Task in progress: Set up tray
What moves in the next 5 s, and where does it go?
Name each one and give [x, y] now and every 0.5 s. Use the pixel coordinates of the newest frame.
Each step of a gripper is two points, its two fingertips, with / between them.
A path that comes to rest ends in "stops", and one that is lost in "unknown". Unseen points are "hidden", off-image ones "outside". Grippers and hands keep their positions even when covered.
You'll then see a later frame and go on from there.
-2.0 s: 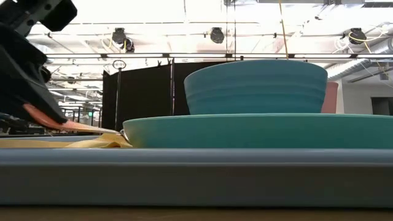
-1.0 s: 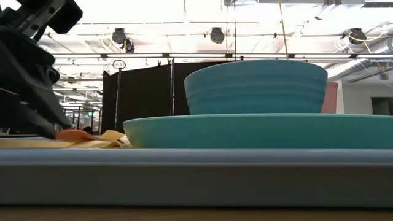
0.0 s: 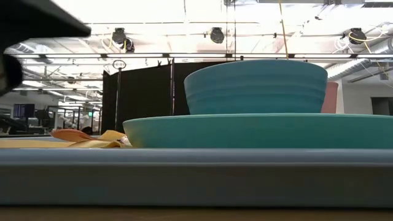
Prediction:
orange-handled spoon: [90, 137] [90, 137] [90, 137] [90, 137] [90, 137] [90, 137] [91, 137] [95, 137] [99, 137] stops
blue ribbed bowl: [256, 92] [256, 92] [256, 92] [256, 92] [256, 92] [256, 92] [257, 92] [262, 93] [266, 93] stops
robot's left gripper: [90, 31]/[90, 30] outside outside outside outside outside outside outside outside outside outside
robot's right gripper: outside outside [155, 19]/[155, 19] [102, 97]/[102, 97] [102, 108]/[102, 108] [90, 130]/[90, 130] [85, 138]/[85, 138] [70, 154]/[70, 154] [69, 85]/[69, 85] [96, 25]/[96, 25] [179, 1]/[179, 1]

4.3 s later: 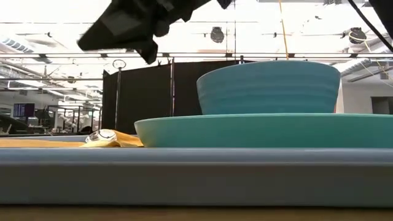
orange-handled spoon: [102, 137] [102, 137] [102, 137] [102, 137] [102, 137] [102, 137] [102, 137] [103, 137] [118, 137] [127, 138] [127, 138]
robot's left gripper: outside outside [137, 8]/[137, 7] [125, 89]/[125, 89] [88, 112]/[88, 112] [89, 141]/[89, 141] [89, 142]/[89, 142] [85, 156]/[85, 156] [105, 149]/[105, 149] [120, 141]/[120, 141] [107, 144]/[107, 144]
robot's right gripper: [84, 50]/[84, 50] [138, 6]/[138, 6] outside outside outside outside outside stops

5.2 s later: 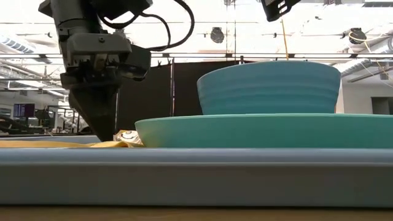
orange-handled spoon: [127, 138] [136, 139] [146, 140] [151, 141] stops
teal plate: [269, 131] [273, 132] [277, 132] stops
blue ribbed bowl: [269, 93] [275, 93] [281, 93] [284, 93] stops
robot's left gripper: [112, 144]/[112, 144] [122, 153]/[122, 153] [141, 142]/[141, 142] [132, 144]/[132, 144] [135, 78]/[136, 78] [94, 10]/[94, 8] outside outside outside outside [101, 36]/[102, 34]
robot's right gripper: outside outside outside outside outside outside/[204, 0] [165, 19]/[164, 29] [150, 53]/[149, 57] [148, 78]/[147, 80] [144, 78]/[144, 79] [163, 65]/[161, 70]

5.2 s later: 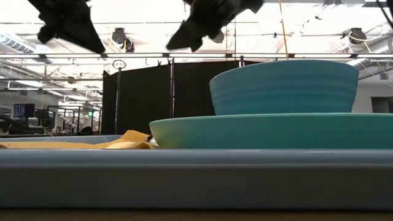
robot's left gripper: [105, 52]/[106, 51] [105, 90]/[113, 87] [93, 107]/[97, 107] [95, 124]/[98, 125] [89, 132]/[91, 132] [91, 140]/[93, 141] [92, 141]/[94, 143] [92, 145]/[93, 146] [94, 145]/[94, 145] [98, 142]/[98, 142] [108, 128]/[108, 128]
robot's right gripper: [171, 51]/[169, 56] [209, 15]/[203, 22] [250, 16]/[242, 25] [250, 16]/[242, 25] [250, 16]/[242, 25] [250, 17]/[242, 25] [247, 22]/[240, 31] [246, 21]/[239, 29] [246, 21]/[239, 29] [246, 21]/[239, 30] [245, 12]/[238, 22]

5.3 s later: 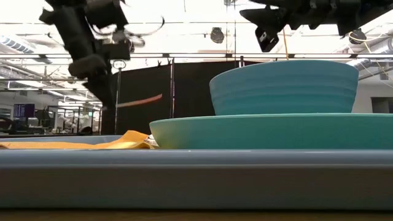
orange-handled fork: [119, 106] [134, 54] [150, 40] [155, 38] [153, 35] [153, 35] [151, 28] [149, 18] [141, 10] [165, 2] [156, 3]
robot's left gripper: [115, 111]/[115, 111] [132, 53]/[132, 53] [150, 51]/[150, 51] [158, 39]/[158, 39] [155, 39]/[155, 39] [155, 39]/[155, 39] [156, 38]/[156, 39] [155, 38]/[155, 39] [157, 32]/[156, 40] outside/[154, 1] outside
robot's right gripper: [246, 7]/[240, 20] [245, 1]/[240, 17] outside/[223, 25] [205, 4]/[203, 32] [206, 8]/[204, 31] [204, 10]/[203, 26] [204, 18]/[203, 25] [204, 28]/[204, 28] [203, 23]/[203, 23] [201, 21]/[201, 21] [200, 21]/[200, 21]

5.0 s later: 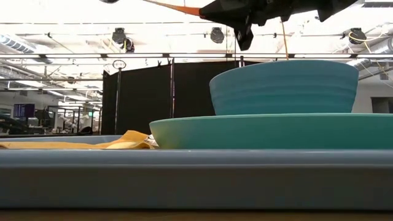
robot's right gripper: [200, 21]/[200, 21] outside outside outside outside outside outside outside outside outside outside

